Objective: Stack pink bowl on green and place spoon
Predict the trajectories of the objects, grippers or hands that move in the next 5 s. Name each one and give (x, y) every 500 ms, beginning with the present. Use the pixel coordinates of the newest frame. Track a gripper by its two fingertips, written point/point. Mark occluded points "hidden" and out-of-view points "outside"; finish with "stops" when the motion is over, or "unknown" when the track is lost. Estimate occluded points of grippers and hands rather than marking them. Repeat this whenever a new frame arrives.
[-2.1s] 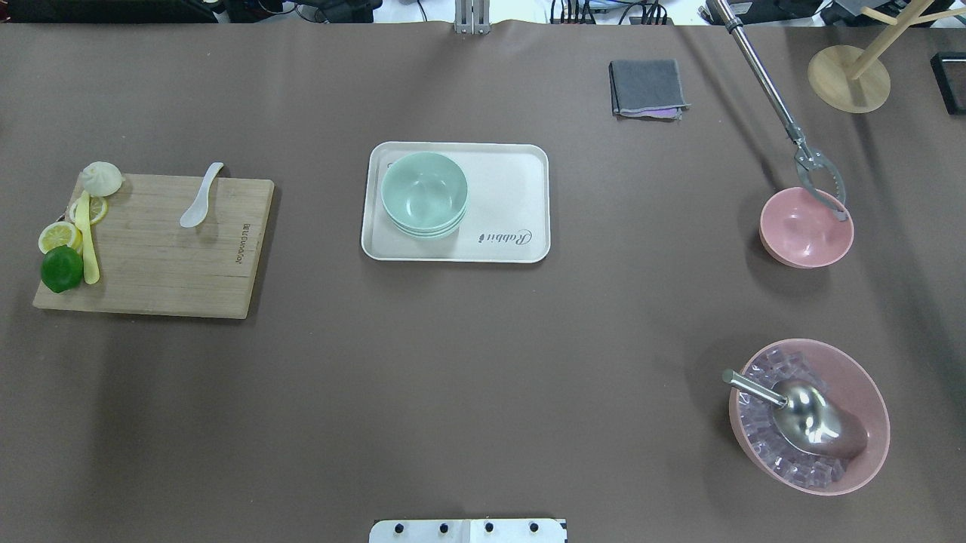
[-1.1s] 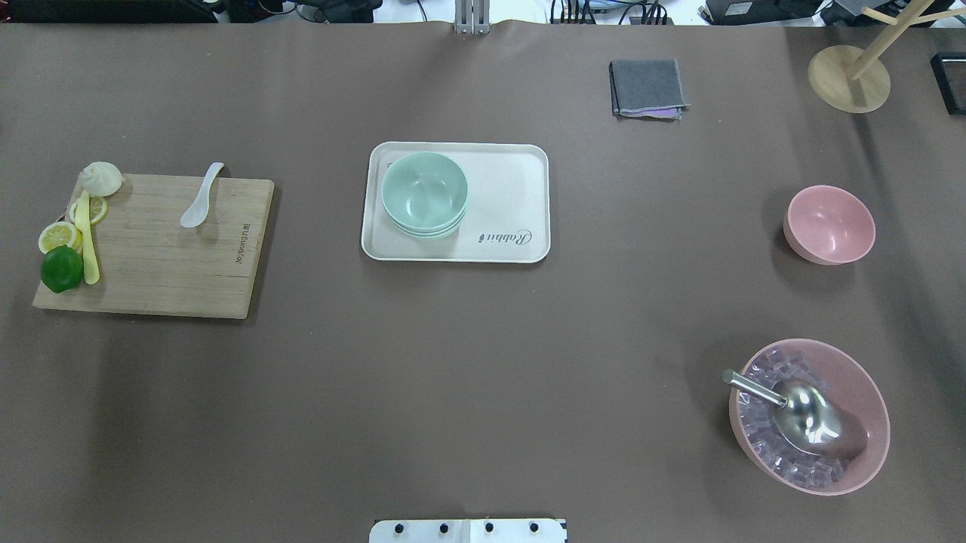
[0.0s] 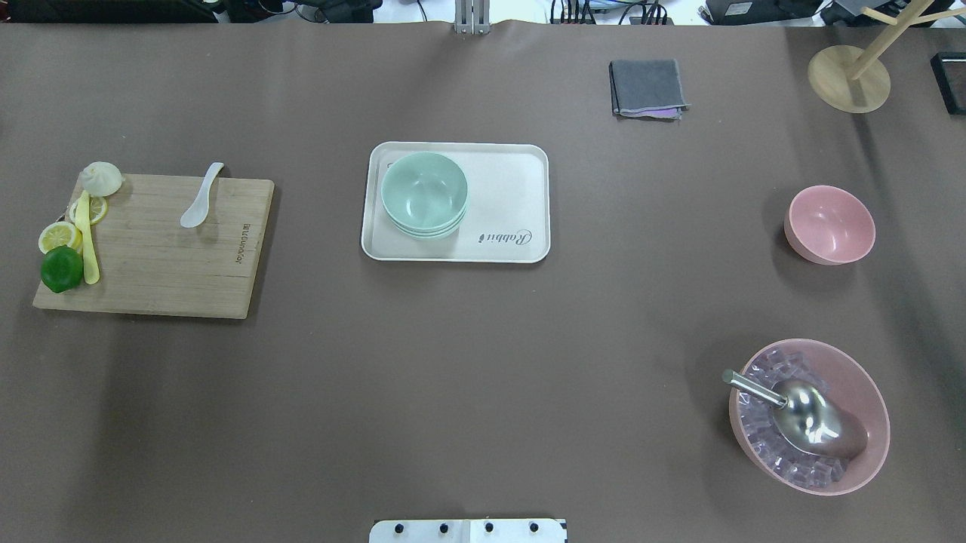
small pink bowl: (829, 225) (829, 225) (829, 225) (829, 225) (829, 225) (828, 225) (823, 226) (763, 178) (661, 150) (533, 142) (450, 156)
robot's left gripper: outside outside outside outside outside outside outside outside outside/(51, 167) (88, 156)/(139, 160) (143, 161)/(189, 167)
robot's right gripper: outside outside outside (940, 188)/outside (867, 209)/(915, 200) (841, 227)/(883, 220) (851, 231)/(862, 229) (814, 196)/(816, 196) (699, 148)/(701, 149) (567, 164)/(569, 165) (486, 177)/(488, 179)

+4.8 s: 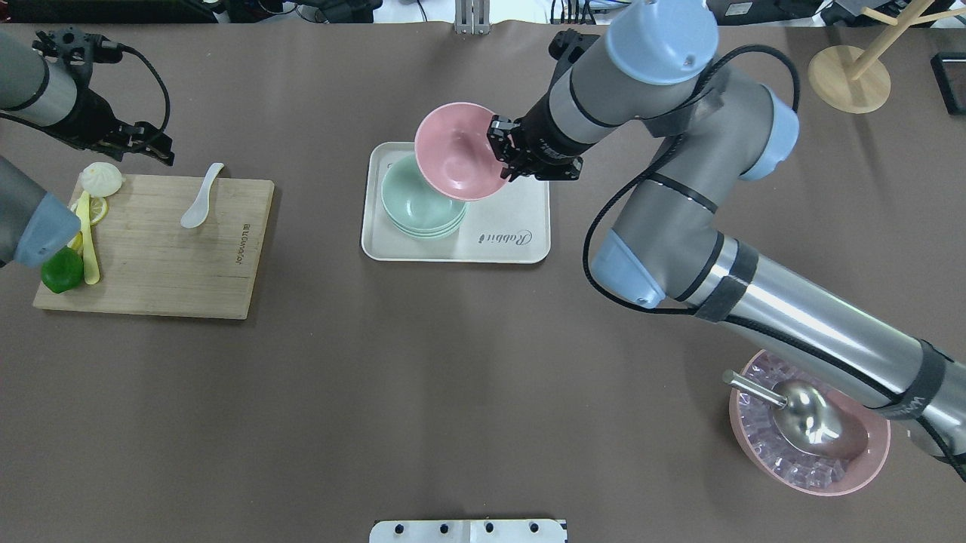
small pink bowl: (462, 151) (432, 163) (419, 169) (412, 174) (419, 182) stops
robot's left gripper: (121, 155)/(169, 161) (165, 172)/(209, 178) (177, 180)/(219, 187) (191, 186)/(211, 189) (206, 190)/(211, 191) (228, 177)/(229, 178) (219, 171)/(220, 171) (187, 176)/(214, 179) (193, 184)/(241, 192) (203, 190)/(233, 195) (214, 187)/(225, 188)
robot's right gripper: (506, 173)/(509, 174) (471, 186)/(474, 187) (455, 189)/(458, 191) (448, 187)/(458, 192) (448, 133)/(500, 163) (497, 115)/(551, 149) (555, 119)/(608, 152) (628, 117)/(680, 143) (656, 129)/(708, 155) (696, 142)/(748, 164) (702, 140)/(755, 162)

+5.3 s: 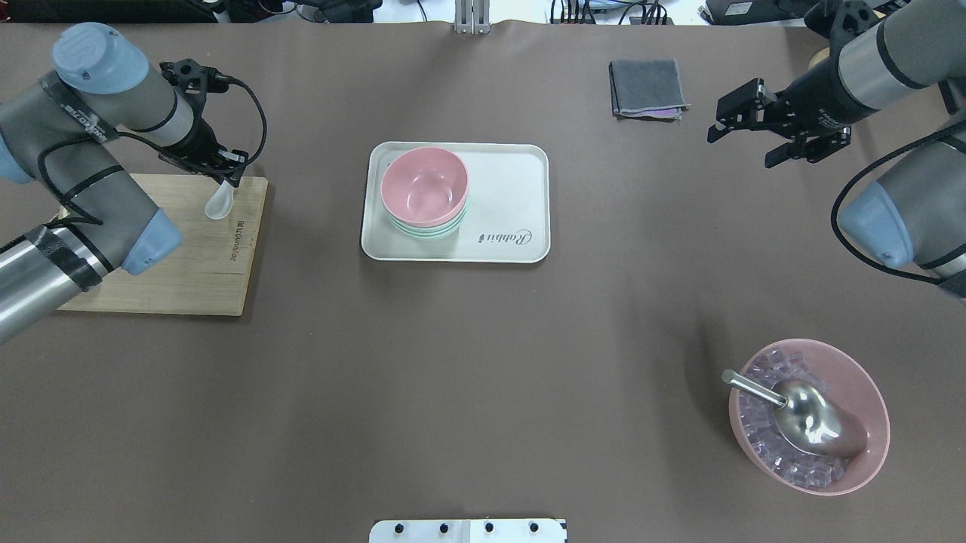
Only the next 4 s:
white ceramic spoon: (225, 192) (247, 181) (397, 171) (418, 172) stops
robot's left gripper: (224, 180)/(234, 182) (290, 153)/(301, 153) (395, 161)/(406, 159) (389, 161)/(425, 156) (289, 136)/(341, 136) (85, 120)/(135, 136) outside outside outside
robot's right gripper: (710, 137)/(763, 160) (767, 129)/(819, 150) (810, 143)/(863, 159) (817, 141)/(870, 157) (843, 138)/(896, 154) (938, 153)/outside outside outside outside

